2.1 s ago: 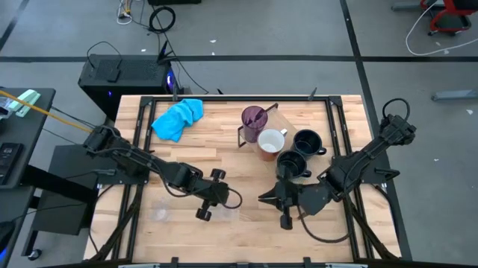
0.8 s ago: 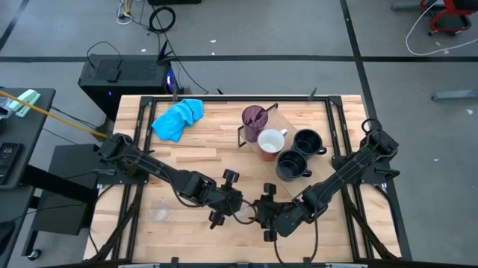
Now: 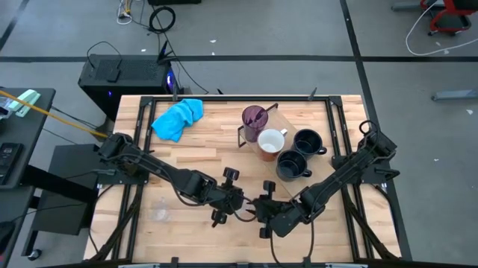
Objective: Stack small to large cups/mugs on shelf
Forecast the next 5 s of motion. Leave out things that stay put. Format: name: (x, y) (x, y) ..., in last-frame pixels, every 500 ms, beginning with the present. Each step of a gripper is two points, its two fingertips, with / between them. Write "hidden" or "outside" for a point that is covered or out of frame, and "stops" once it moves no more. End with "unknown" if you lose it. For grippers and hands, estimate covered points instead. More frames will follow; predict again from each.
clear plastic cup: (242, 209) (242, 208) (247, 209) (255, 210) (273, 209) (296, 203) (308, 188) (298, 187) (286, 199) (295, 201) (310, 200)
robot's left gripper: (239, 195)/(239, 196) (239, 194)/(239, 196) (239, 192)/(238, 196) (228, 194)/(224, 206) (217, 197)/(214, 205) (216, 200)/(214, 208) (217, 201)/(214, 207) (220, 203)/(217, 209) (231, 215)/(228, 221) (246, 208)/(243, 216) (250, 204)/(248, 212)
robot's right gripper: (246, 209)/(247, 204) (247, 205)/(247, 204) (247, 205)/(248, 203) (259, 210)/(259, 208) (283, 207)/(282, 205) (307, 201)/(306, 199) (323, 187)/(322, 185) (313, 186)/(313, 184) (297, 195)/(296, 193) (306, 195)/(305, 194) (325, 192)/(324, 191)

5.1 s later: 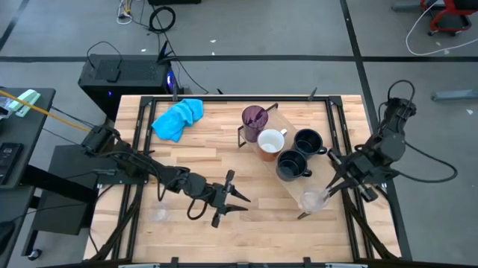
clear plastic cup: (313, 199) (316, 195) (319, 190) (316, 189) (310, 192) (310, 190) (309, 188) (308, 188) hidden hidden hidden
robot's left gripper: (250, 203)/(248, 211) (251, 199)/(249, 207) (252, 198)/(249, 205) (254, 188)/(252, 195) (254, 188)/(253, 194) (254, 188)/(253, 194) (254, 188)/(253, 193) (254, 188)/(253, 193) (251, 190)/(250, 194) (240, 195)/(238, 199) (231, 200)/(229, 203)
robot's right gripper: (327, 191)/(326, 190) (331, 187)/(330, 185) (337, 178)/(335, 177) (326, 184)/(325, 183) (322, 187)/(320, 185) (322, 187)/(321, 185) (321, 183)/(320, 180) (322, 185)/(319, 179) (321, 178)/(318, 170) (303, 186)/(302, 178) (289, 194)/(288, 186)

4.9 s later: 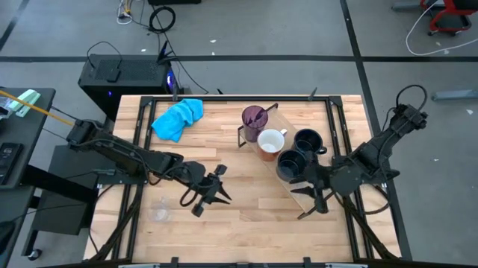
robot's left gripper: (232, 200)/(230, 203) (228, 200)/(226, 203) (228, 200)/(226, 203) (228, 201)/(226, 204) (228, 201)/(226, 204) (228, 201)/(226, 204) (227, 201)/(226, 204) (227, 201)/(226, 204) (227, 201)/(226, 204) (224, 204)/(222, 206) (204, 202)/(201, 207)
robot's right gripper: (291, 192)/(290, 184) (290, 199)/(289, 193) (291, 193)/(291, 189) (297, 192)/(297, 190) (303, 187)/(303, 185) (301, 186)/(301, 185) (308, 201)/(309, 200) (319, 195)/(319, 195) (317, 185)/(318, 185) (312, 183)/(313, 182) (294, 186)/(294, 185)

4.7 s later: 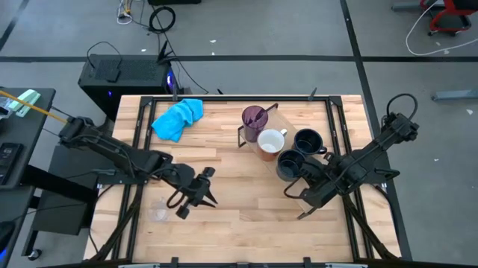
clear plastic cup: (160, 211) (160, 211) (160, 211) hidden hidden hidden hidden hidden (176, 212) (187, 215) (207, 216)
robot's left gripper: (218, 204)/(216, 208) (195, 203)/(192, 208) (167, 205)/(165, 209) (156, 190)/(155, 198) (155, 193)/(155, 203) (157, 197)/(157, 206) (161, 200)/(161, 208) (176, 201)/(175, 207) (185, 201)/(184, 206) (187, 205)/(186, 206) (212, 208)/(212, 208)
robot's right gripper: (309, 180)/(309, 180) (280, 187)/(280, 186) (257, 172)/(257, 171) (255, 169)/(255, 168) (256, 169)/(256, 169) (256, 169)/(256, 169) (256, 169)/(256, 169) (256, 169)/(256, 169) (256, 169)/(256, 169) (256, 169)/(256, 169) (257, 173)/(257, 173)

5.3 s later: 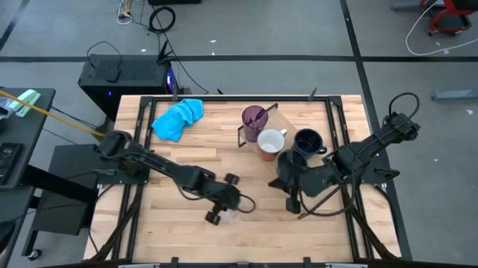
clear plastic cup: (229, 214) (246, 213) (249, 211) (254, 215) (258, 217) (259, 217) (259, 217) (259, 217) (260, 217) (260, 217) (271, 212)
robot's left gripper: (233, 205)/(233, 206) (248, 208)/(247, 209) (254, 208)/(253, 208) (261, 214)/(261, 215) (263, 215)/(262, 215) (263, 214)/(263, 214) (263, 214)/(263, 214) (265, 214)/(264, 214) (265, 212)/(265, 213) (267, 208)/(265, 211) (257, 204)/(249, 218)
robot's right gripper: (268, 185)/(268, 185) (283, 205)/(283, 204) (280, 211)/(280, 204) (274, 213)/(274, 206) (275, 217)/(275, 210) (270, 217)/(269, 210) (269, 219)/(268, 209) (268, 217)/(268, 208) (268, 214)/(268, 212) (270, 215)/(270, 213) (279, 211)/(278, 210)

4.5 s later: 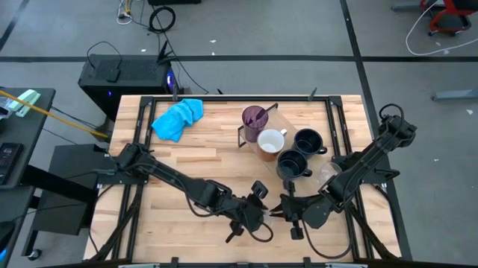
clear plastic cup: (260, 217) (271, 212) (283, 207) (293, 202) (295, 199) (298, 197) (300, 197) (302, 193) stops
robot's left gripper: (267, 208)/(265, 211) (257, 204)/(249, 218) (245, 207)/(240, 217) (256, 211)/(253, 220) (270, 208)/(268, 215) (275, 207)/(273, 214) (291, 202)/(290, 211) (293, 199)/(291, 208) (292, 199)/(290, 206) stops
robot's right gripper: (270, 215)/(270, 213) (279, 211)/(278, 210) (297, 206)/(297, 204) (304, 197)/(304, 195) (310, 195)/(310, 193) (310, 191)/(310, 189) stops

